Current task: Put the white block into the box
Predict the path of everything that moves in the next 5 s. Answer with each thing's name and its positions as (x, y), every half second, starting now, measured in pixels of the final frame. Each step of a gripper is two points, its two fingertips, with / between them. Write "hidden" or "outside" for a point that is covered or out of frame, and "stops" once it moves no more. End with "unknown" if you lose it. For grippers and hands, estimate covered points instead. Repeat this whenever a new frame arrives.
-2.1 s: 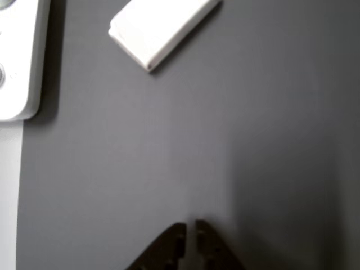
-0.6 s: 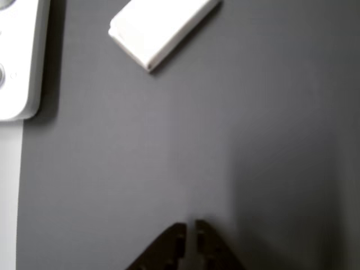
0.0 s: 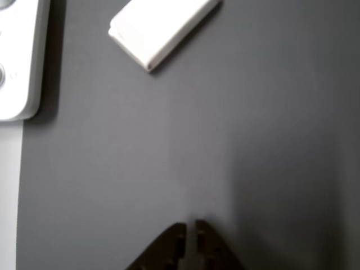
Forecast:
white block: (164, 16) (161, 17) (159, 17) (139, 18) (135, 53) (131, 111) (155, 145) (181, 163) (193, 170) (180, 161) (187, 180)

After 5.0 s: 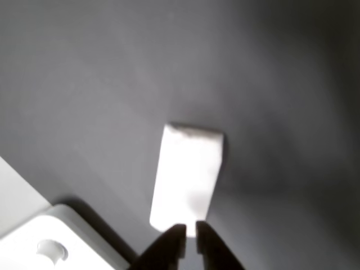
white block: (187, 180) (182, 183) (177, 187) (171, 190) (161, 189) (143, 186) (134, 194) (140, 204) (137, 214) (139, 222) (145, 227)
black gripper: (183, 224)/(199, 221) (183, 224)/(199, 221) (183, 224)/(199, 221) (179, 224)/(199, 221) (141, 222)/(198, 220) (57, 227)/(198, 220) (52, 229)/(198, 220) (57, 227)/(198, 220) (56, 228)/(198, 220) (57, 227)/(198, 220) (71, 224)/(198, 220)

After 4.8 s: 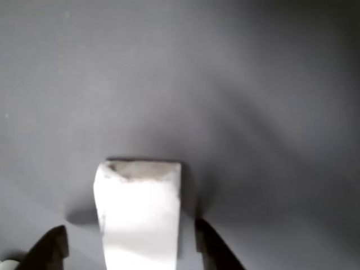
white block: (139, 223) (154, 233) (155, 233) (161, 229) (167, 225) stops
black gripper: (64, 226)/(198, 220) (83, 222)/(198, 220) (95, 220)/(199, 220) (112, 219)/(202, 220) (129, 218)/(206, 221) stops

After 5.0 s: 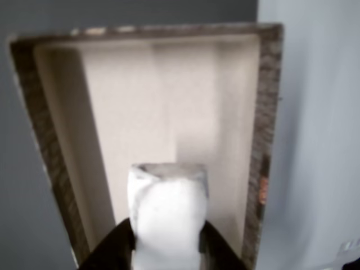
white block: (168, 225) (168, 225) (167, 222) (166, 207) (185, 191) (204, 174) (216, 164) hidden hidden hidden hidden
black gripper: (129, 218)/(206, 221) (129, 218)/(206, 221) (121, 219)/(204, 221) (89, 222)/(198, 220) (88, 222)/(198, 220) (87, 222)/(198, 220) (103, 222)/(198, 220) (144, 223)/(199, 221) (185, 224)/(199, 221) stops

